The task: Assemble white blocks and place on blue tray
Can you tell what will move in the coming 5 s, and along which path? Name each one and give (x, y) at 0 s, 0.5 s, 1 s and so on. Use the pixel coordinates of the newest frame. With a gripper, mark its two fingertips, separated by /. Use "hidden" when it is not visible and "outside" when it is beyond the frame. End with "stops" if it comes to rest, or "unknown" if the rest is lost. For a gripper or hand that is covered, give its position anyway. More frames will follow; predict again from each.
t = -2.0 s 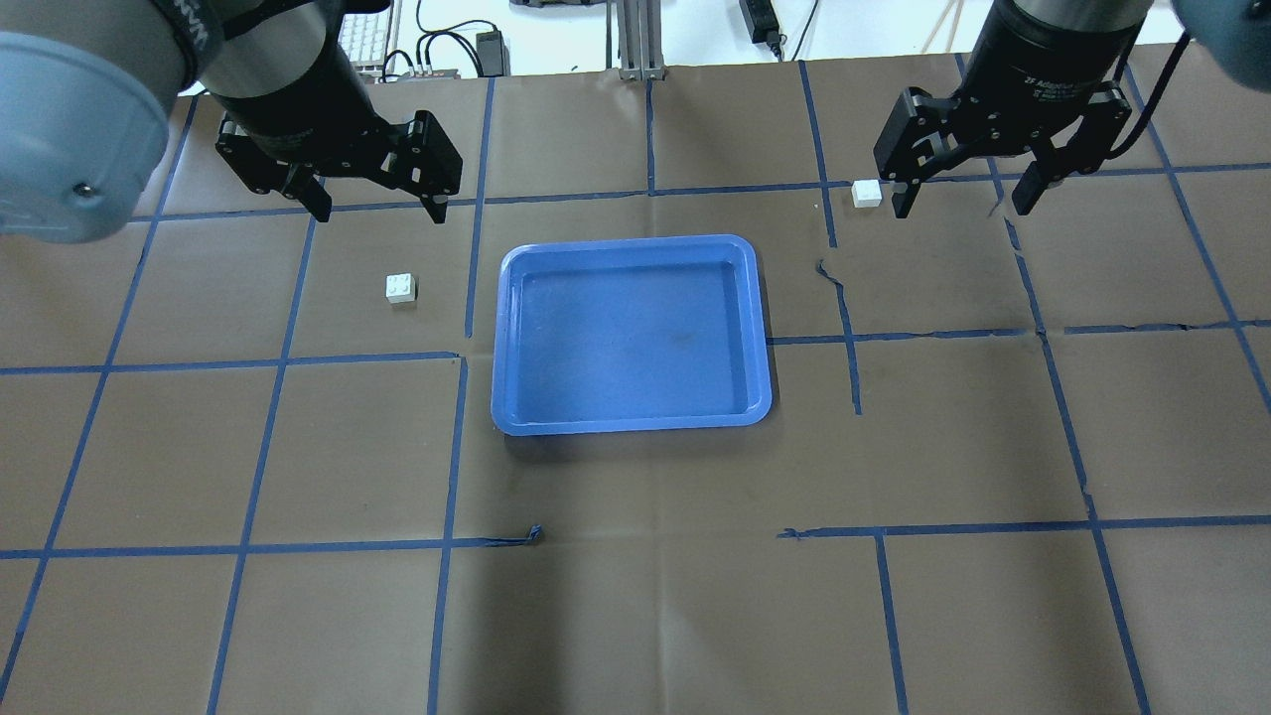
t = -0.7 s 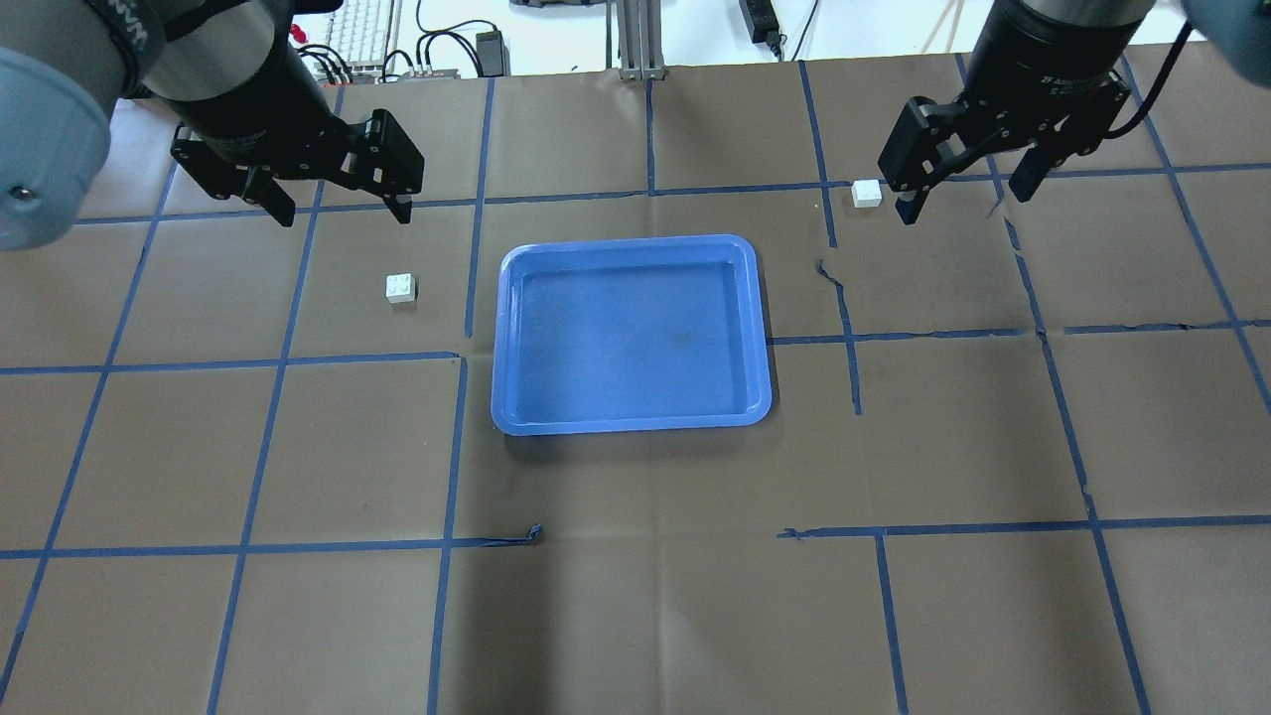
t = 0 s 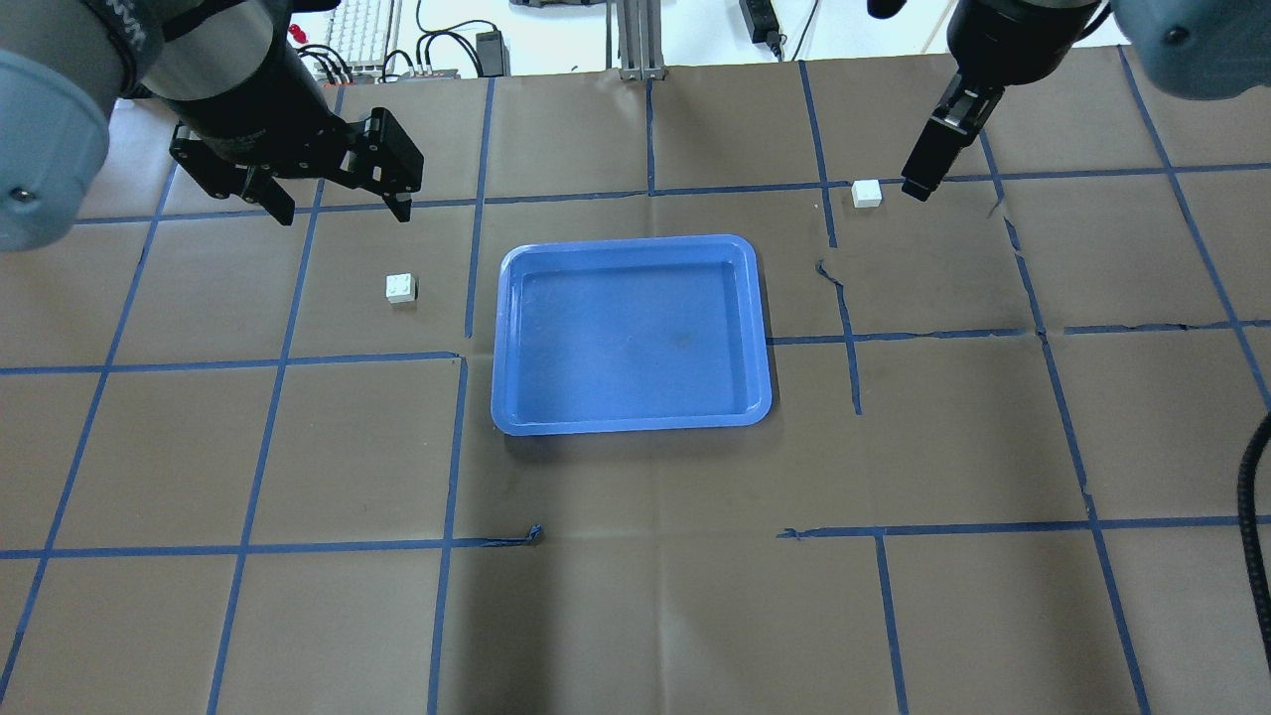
white block: (401, 288) (401, 288) (401, 288) (401, 288) (401, 288) (401, 288) (401, 288) (405, 282) (403, 267) (488, 287) (580, 310)
robot's left gripper: (294, 217)/(401, 213) (294, 218)/(401, 213) (310, 229)/(410, 226) (315, 232)/(395, 231) (321, 255)/(391, 252) (342, 282)/(407, 278) (368, 299)/(427, 292) (392, 289)/(416, 287) (392, 274)/(416, 273) (495, 275)/(518, 286) (568, 303)/(578, 325)
robot's right gripper: (914, 191)/(962, 121) (921, 174)/(931, 101) (931, 117)/(917, 55) (924, 136)/(908, 83) (908, 161)/(892, 110) (896, 184)/(880, 134) (894, 215)/(879, 166) (893, 213)/(878, 166) (887, 211)/(874, 172) (881, 206)/(873, 181) (881, 196)/(875, 177)

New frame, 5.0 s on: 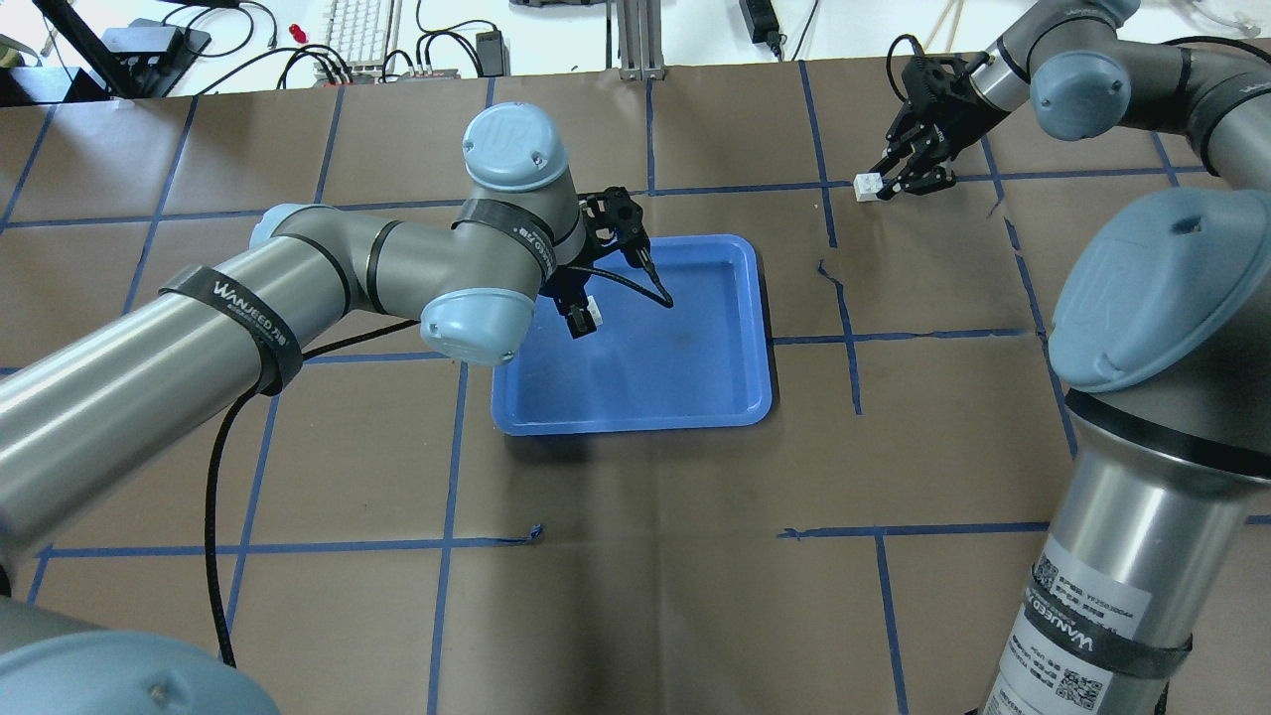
white block: (588, 312) (604, 328) (614, 337) stops
white block: (868, 187) (881, 159) (886, 169) (880, 220) (844, 243) (791, 249) (738, 256) (686, 288) (670, 316) (656, 325) (651, 329)
robot's left gripper: (570, 304)/(579, 327) (592, 320)/(596, 343) (602, 326)/(604, 350) (605, 322)/(608, 359) (598, 282)/(603, 348) (570, 255)/(582, 331) (487, 249)/(524, 322) (355, 221)/(433, 271) (326, 215)/(428, 220) (305, 234)/(410, 228) (298, 250)/(402, 243)
robot's right gripper: (882, 193)/(876, 174) (897, 163)/(891, 142) (903, 184)/(896, 162) (896, 241)/(889, 217) (891, 255)/(884, 230) (845, 254)/(840, 229) (752, 269)/(748, 244) (696, 299)/(694, 275) (682, 329)/(681, 306) (666, 337)/(666, 314) (657, 344)/(657, 320)

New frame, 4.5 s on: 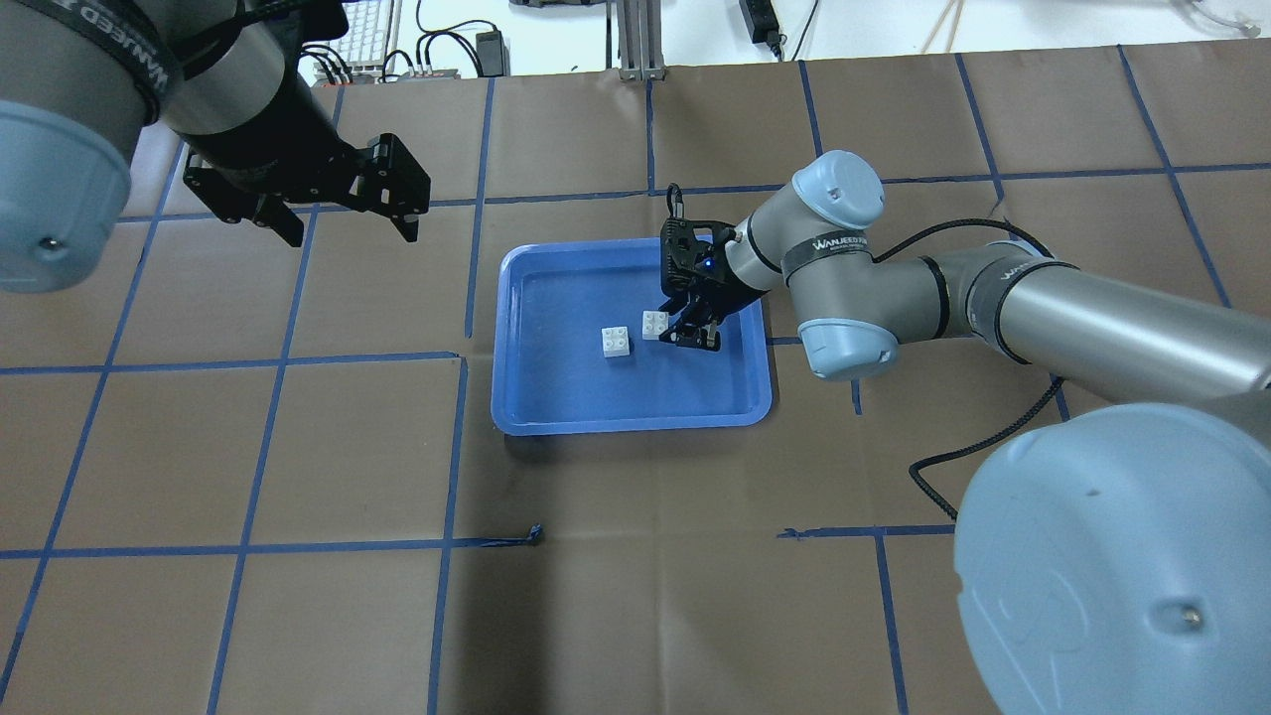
robot's right gripper: (666, 337)/(666, 314) (657, 344)/(656, 320) (655, 346)/(654, 322) (652, 349)/(652, 326) (649, 352)/(649, 328) (649, 353)/(649, 330) (649, 354)/(649, 331) (649, 355)/(649, 332) (649, 358)/(649, 329) (651, 360)/(651, 313) (664, 329)/(674, 268)

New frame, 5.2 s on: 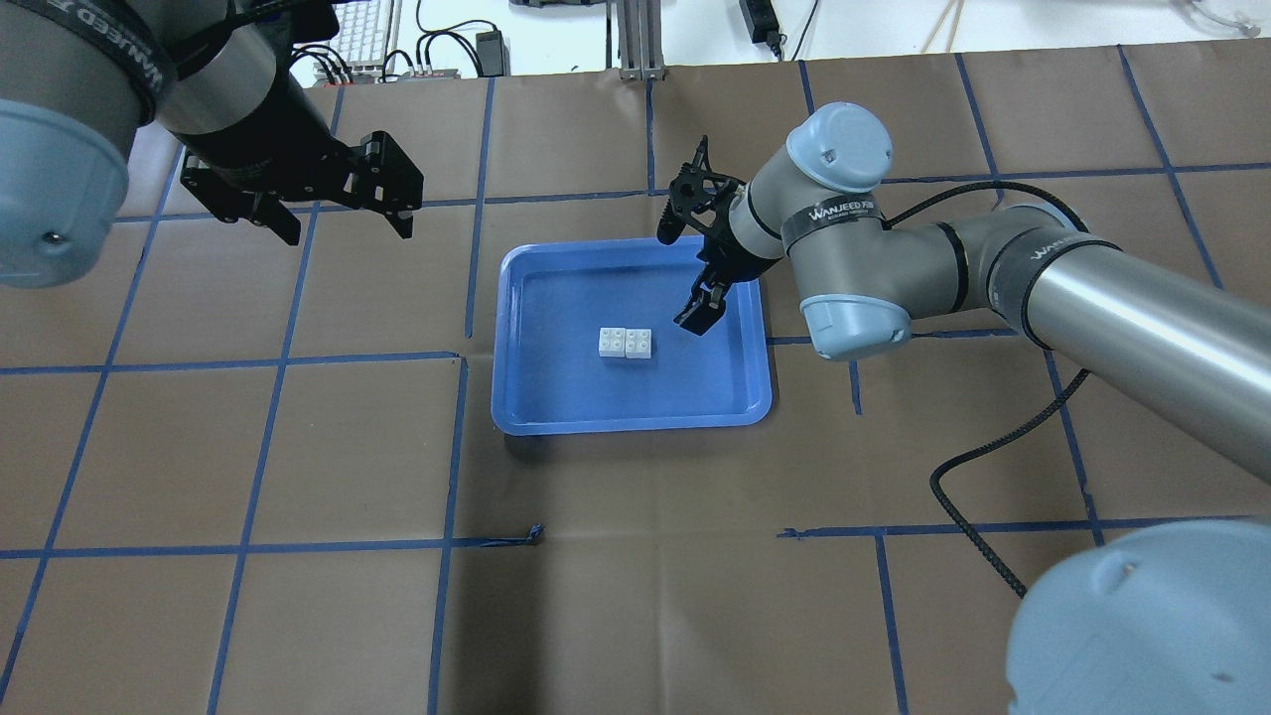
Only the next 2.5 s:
robot's right gripper: (685, 320)/(707, 262) (763, 311)/(811, 266) (810, 277)/(886, 255) (851, 231)/(948, 225) (882, 217)/(989, 213) (887, 223)/(994, 222)

